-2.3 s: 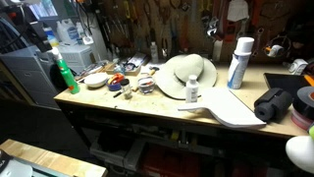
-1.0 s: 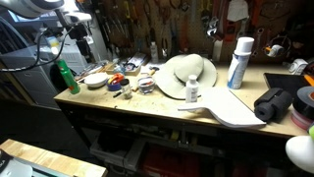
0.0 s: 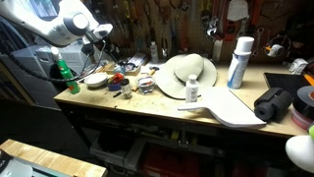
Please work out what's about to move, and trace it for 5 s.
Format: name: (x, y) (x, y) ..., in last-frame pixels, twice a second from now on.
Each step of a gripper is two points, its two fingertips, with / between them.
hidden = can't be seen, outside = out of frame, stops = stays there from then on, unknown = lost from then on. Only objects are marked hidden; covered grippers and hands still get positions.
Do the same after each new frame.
clear blue plastic cup: (119, 69) (119, 69) (119, 69) (119, 69) (119, 69) (119, 69) (119, 69) (119, 69) (119, 69) (119, 66) (112, 64)
gripper: (123, 65)/(117, 62) (117, 64)/(109, 62) (121, 65)/(111, 66) (121, 65)/(111, 65) (122, 68)/(114, 68) (124, 71)/(116, 70) (125, 73)/(120, 72) (125, 74)/(121, 73) (123, 73)/(122, 72) (123, 66)/(121, 65) (117, 59)/(116, 60)

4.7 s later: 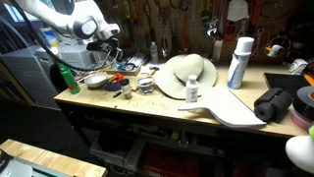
clear blue plastic cup: (119, 65) (109, 64) (100, 67) (100, 67) (99, 67) (99, 66) (97, 64) (97, 63) (94, 64) (90, 65) (89, 65)
gripper: (121, 62)/(120, 62) (114, 61)/(112, 61) (102, 64)/(100, 64) (103, 61)/(102, 62) (100, 61)/(99, 62) (99, 60)/(98, 61) (96, 57)/(95, 58) (97, 56)/(96, 58) (95, 57)/(95, 59) (89, 57)/(88, 59) (90, 57)/(90, 59)

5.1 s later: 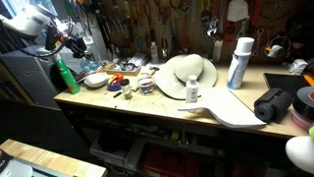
clear blue plastic cup: (89, 64) (90, 63) (93, 61) (95, 62) (94, 65) (92, 65) (91, 64) (94, 64) (99, 64) (102, 63) (103, 65)
gripper: (90, 57)/(90, 59) (91, 56)/(90, 57) (94, 54)/(93, 55) (97, 54)/(96, 56) (94, 58)/(94, 60) (93, 59)/(93, 60) (92, 56)/(92, 58) (95, 56)/(95, 58) (101, 57)/(100, 59) (104, 56)/(103, 57) (105, 59)/(104, 60)

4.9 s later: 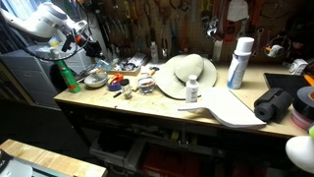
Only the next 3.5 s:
clear blue plastic cup: (104, 65) (106, 64) (111, 61) (112, 63) (114, 66) (116, 69) (119, 70) (119, 70)
gripper: (105, 59)/(104, 60) (109, 58)/(107, 59) (113, 57)/(112, 57) (112, 59)/(111, 59) (115, 65)/(113, 64) (118, 67)/(116, 67) (121, 70)/(120, 70) (126, 67)/(118, 65)

